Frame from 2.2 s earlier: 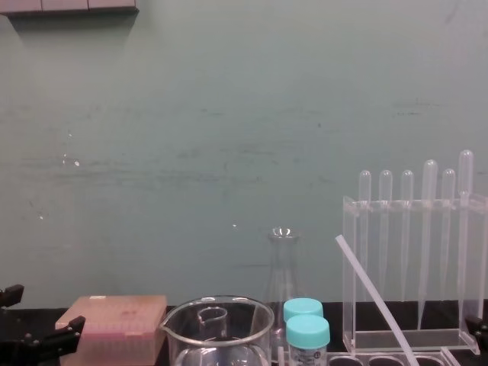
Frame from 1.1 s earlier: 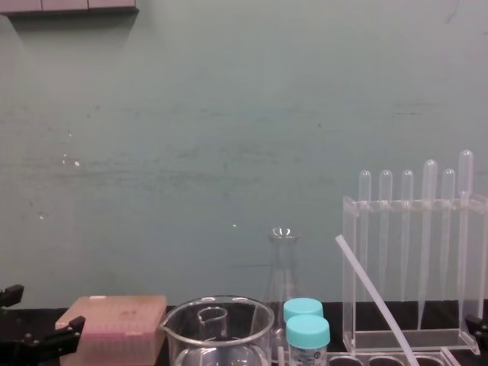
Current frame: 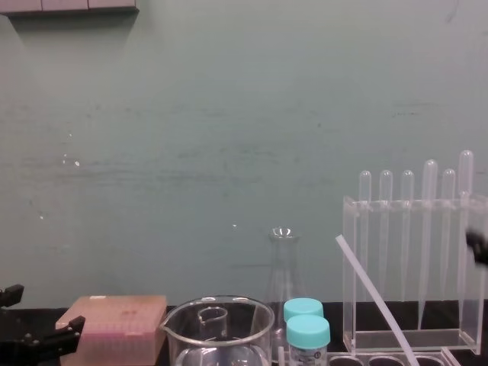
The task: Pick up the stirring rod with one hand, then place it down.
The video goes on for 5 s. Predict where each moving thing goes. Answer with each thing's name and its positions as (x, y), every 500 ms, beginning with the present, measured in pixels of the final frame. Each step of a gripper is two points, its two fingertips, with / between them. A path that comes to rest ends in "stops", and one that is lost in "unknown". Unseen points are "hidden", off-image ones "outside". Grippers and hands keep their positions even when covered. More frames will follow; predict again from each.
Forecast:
white plastic stirring rod: (393, 326) (393, 326) (393, 326) (393, 326) (393, 326) (393, 326) (394, 325) (396, 303) (409, 214) (458, 188) (464, 210)
right black gripper: (470, 237)/(486, 216) (400, 200)/(448, 176) (332, 236)/(381, 206) (328, 257)/(372, 227) (323, 278)/(363, 249) (329, 281)/(355, 261) (337, 276)/(351, 265) (347, 249)/(354, 244) (375, 149)/(382, 145) (427, 126)/(436, 120) (432, 147)/(441, 141)

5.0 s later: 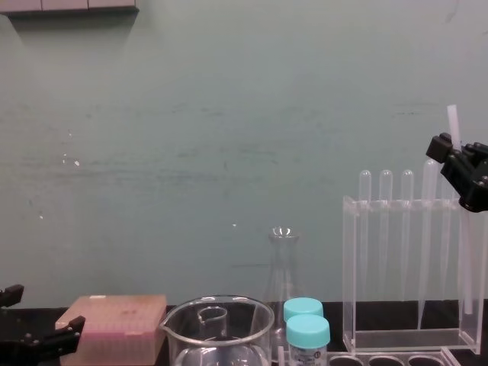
white plastic stirring rod: (464, 210) (463, 207) (463, 206) (463, 206) (463, 206) (463, 206) (463, 206) (463, 206) (463, 205) (439, 211) (423, 239)
right black gripper: (432, 147)/(441, 141) (430, 145)/(440, 139) (430, 144)/(440, 138) (430, 144)/(440, 138) (430, 144)/(440, 138) (430, 144)/(440, 138) (430, 144)/(440, 138) (430, 144)/(440, 138) (431, 143)/(441, 137) (404, 146)/(415, 140) (383, 173)/(392, 167)

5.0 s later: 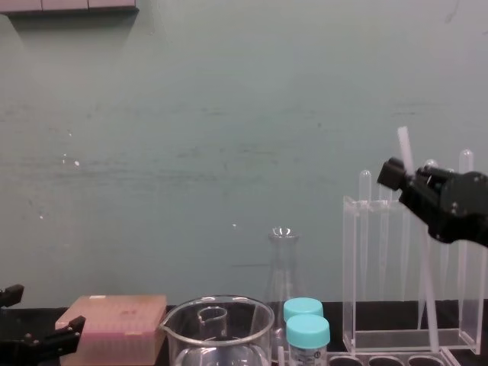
white plastic stirring rod: (423, 239) (414, 266) (406, 294) (399, 317) (398, 319) (394, 326) stops
right black gripper: (383, 173)/(392, 167) (371, 204)/(380, 198) (360, 236)/(367, 229) (351, 261)/(358, 254) (350, 262)/(358, 253) (340, 267)/(357, 246) (335, 269)/(362, 234) (355, 177)/(399, 144) (380, 190)/(427, 162) (404, 235)/(451, 213) (418, 262)/(465, 243)

